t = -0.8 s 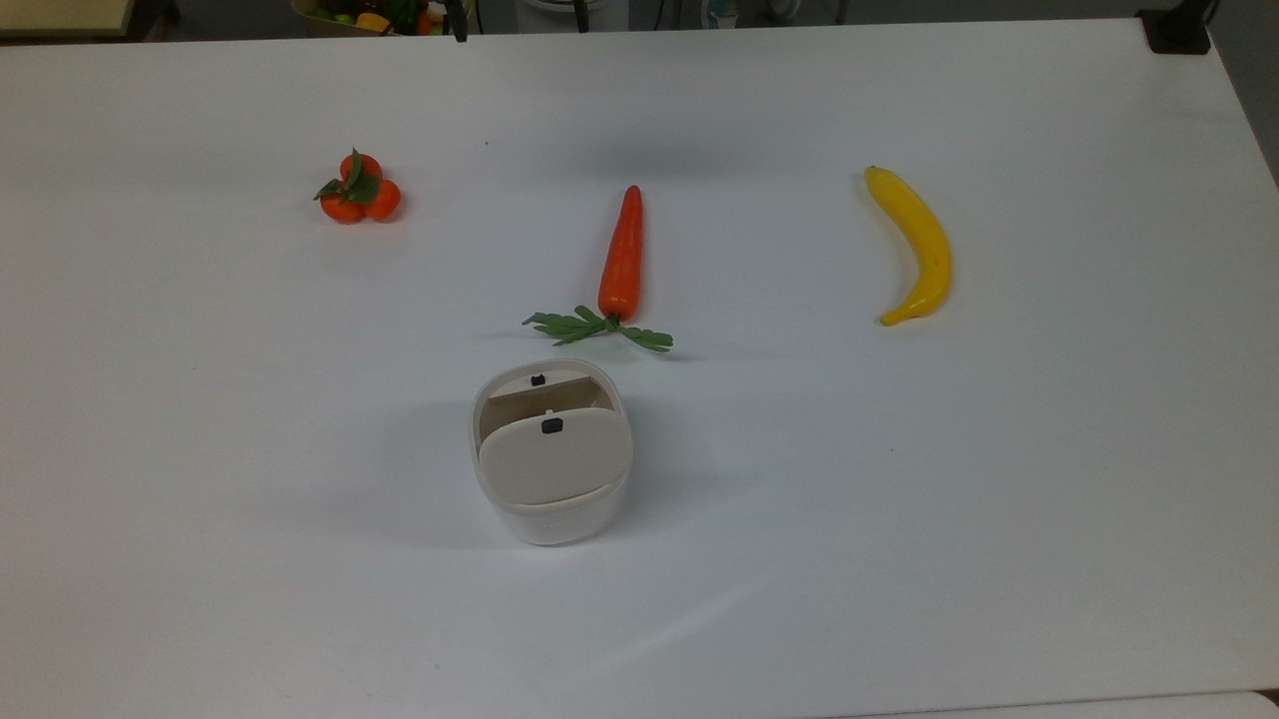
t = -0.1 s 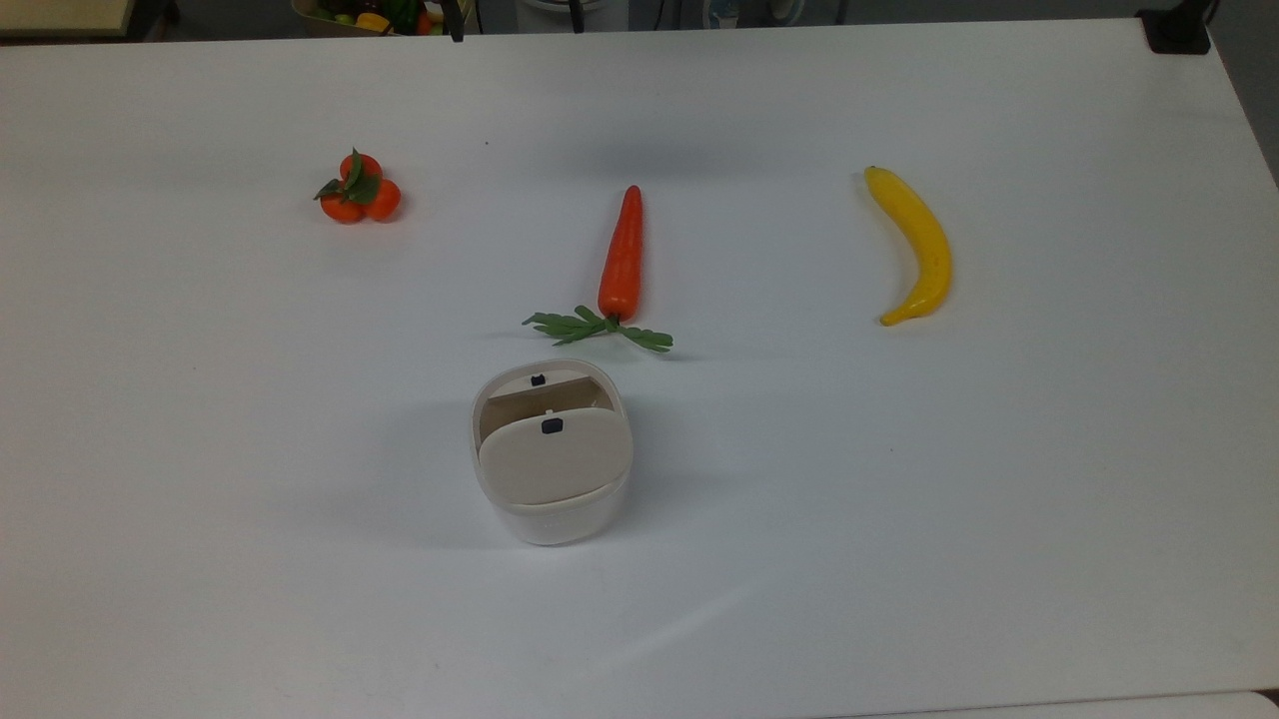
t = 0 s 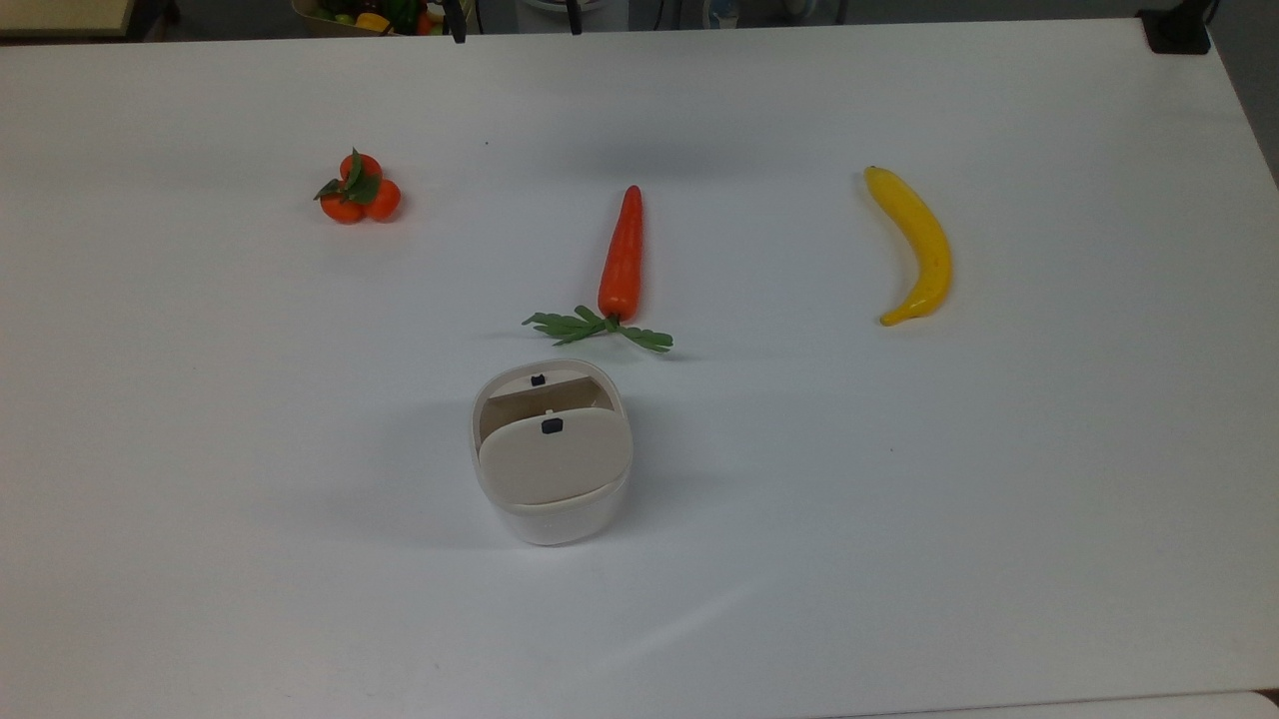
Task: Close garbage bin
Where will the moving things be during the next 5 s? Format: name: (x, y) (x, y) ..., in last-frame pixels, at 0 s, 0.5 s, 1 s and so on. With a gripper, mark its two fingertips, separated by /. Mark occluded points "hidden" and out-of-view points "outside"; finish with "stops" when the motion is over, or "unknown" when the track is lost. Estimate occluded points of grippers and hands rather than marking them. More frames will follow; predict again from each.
white garbage bin lid: (556, 457) (556, 457) (556, 457) (556, 457) (556, 457) (556, 457) (556, 457) (556, 457) (556, 457) (552, 446) (550, 431)
gripper: (465, 40)/(570, 32) (486, 50)/(533, 45) (514, 49)/(515, 49) (510, 77)/(511, 77) (500, 170)/(501, 169) (465, 274)/(466, 274) (460, 392)/(461, 392) (533, 452)/(534, 452) (532, 464)/(533, 464) (548, 446)/(549, 446) (540, 397)/(541, 397)

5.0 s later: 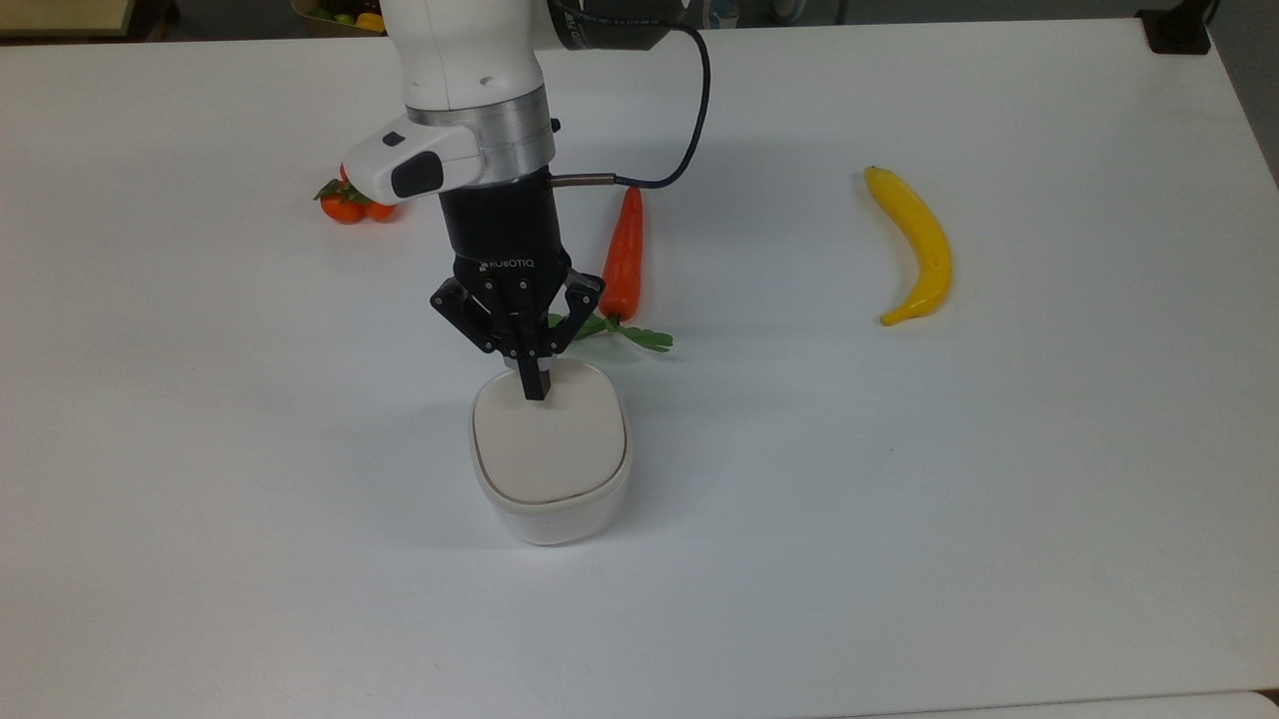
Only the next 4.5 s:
gripper: (540, 398)/(540, 398) (541, 393)/(542, 393) (542, 396)/(543, 396) (542, 396)/(543, 396) (535, 371)/(538, 371) (502, 214)/(539, 214) (452, 48)/(561, 51) outside (483, 34)/(596, 26) (482, 14)/(595, 3)

